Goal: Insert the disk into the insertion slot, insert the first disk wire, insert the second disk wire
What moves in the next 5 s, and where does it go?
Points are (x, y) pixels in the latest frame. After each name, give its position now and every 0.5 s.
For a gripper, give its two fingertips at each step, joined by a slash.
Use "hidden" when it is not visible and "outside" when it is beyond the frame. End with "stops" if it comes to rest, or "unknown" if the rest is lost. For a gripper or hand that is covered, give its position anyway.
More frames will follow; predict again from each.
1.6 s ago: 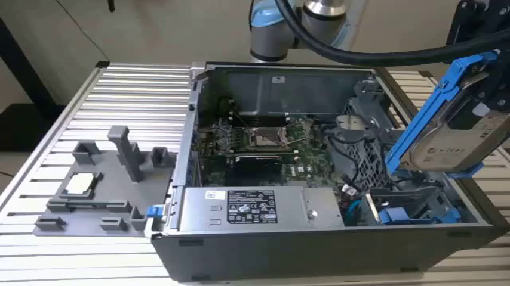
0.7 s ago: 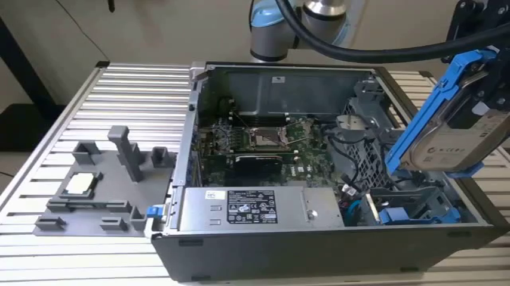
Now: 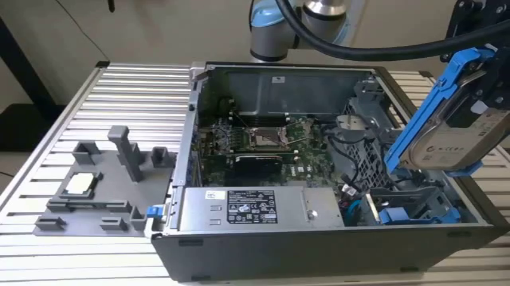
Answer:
hard disk in blue caddy: (461, 120) (460, 120) (459, 122) (458, 125) (457, 127) (456, 129) (455, 132) (454, 134) (453, 136) (452, 139) (451, 142)
gripper: (444, 109)/(456, 123) (443, 110)/(456, 123) (441, 112)/(454, 126) (438, 114)/(450, 128) (439, 118)/(451, 131) (438, 120)/(450, 134) (436, 122)/(448, 136) (435, 126)/(447, 140) (434, 129)/(446, 143) (433, 132)/(445, 146) (432, 135)/(444, 149)

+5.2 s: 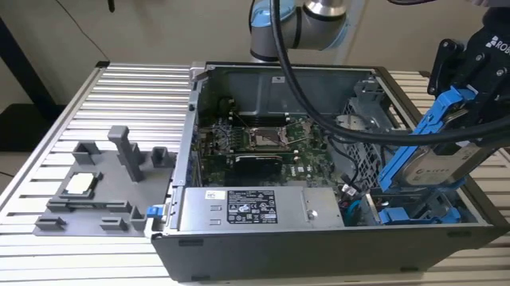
hard disk in blue caddy: (450, 143) (449, 146) (447, 149) (445, 152) (443, 154) (442, 155) (440, 157) (438, 160) (436, 163) (434, 165) (432, 167)
gripper: (432, 137)/(444, 151) (431, 140)/(442, 154) (429, 143)/(441, 157) (428, 145)/(439, 160) (426, 147)/(438, 162) (425, 149)/(437, 163) (425, 151)/(436, 166) (423, 154)/(434, 168) (422, 156)/(432, 171) (419, 158)/(429, 172) (416, 160)/(426, 174)

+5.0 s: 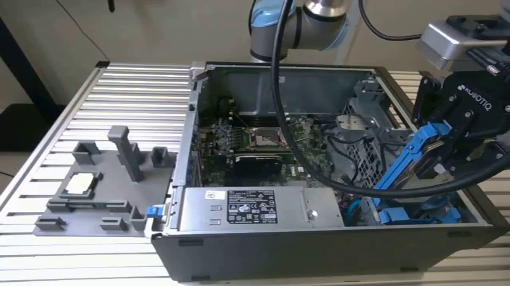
hard disk in blue caddy: (432, 167) (430, 170) (427, 173) (424, 177) (423, 180) (420, 183) (408, 200) (403, 207) stops
gripper: (416, 160)/(426, 174) (413, 164)/(422, 177) (409, 168)/(419, 182) (406, 172)/(415, 185) (404, 175)/(412, 189) (404, 175)/(412, 189) (402, 173)/(414, 191) (404, 170)/(416, 189) (410, 163)/(422, 182) (414, 158)/(427, 177) (418, 155)/(431, 173)

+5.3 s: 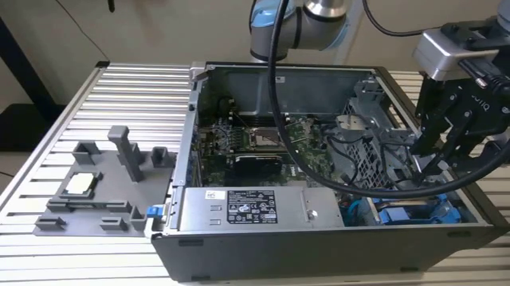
gripper: (419, 151)/(432, 169) (416, 142)/(427, 160) (419, 141)/(430, 160) (425, 141)/(436, 160) (426, 141)/(438, 160) (426, 142)/(438, 160) (427, 142)/(439, 160) (428, 142)/(440, 160) (428, 143)/(439, 160) (431, 149)/(435, 154) (431, 149)/(435, 154)

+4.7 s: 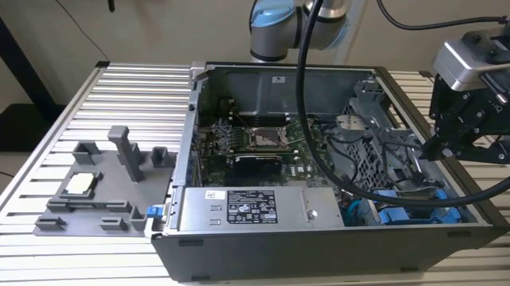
gripper: (431, 149)/(435, 154) (431, 149)/(435, 154) (431, 150)/(435, 155) (434, 156)/(438, 162) (433, 161)/(437, 166) (433, 161)/(437, 167) (433, 162)/(437, 167) (432, 162)/(437, 168) (432, 163)/(436, 169) (431, 164)/(435, 170) (429, 167)/(433, 172)

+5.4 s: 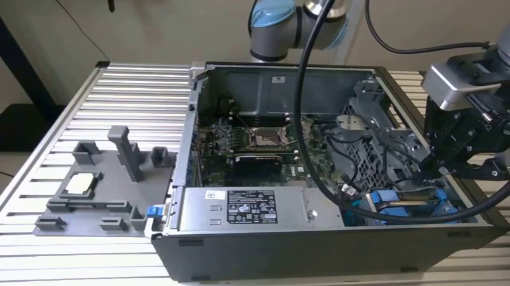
gripper: (429, 167)/(433, 173) (429, 167)/(433, 173) (429, 168)/(432, 173) (429, 170)/(433, 175) (428, 173)/(432, 178) (428, 175)/(431, 180) (427, 178)/(430, 184) (428, 182)/(431, 187) stops

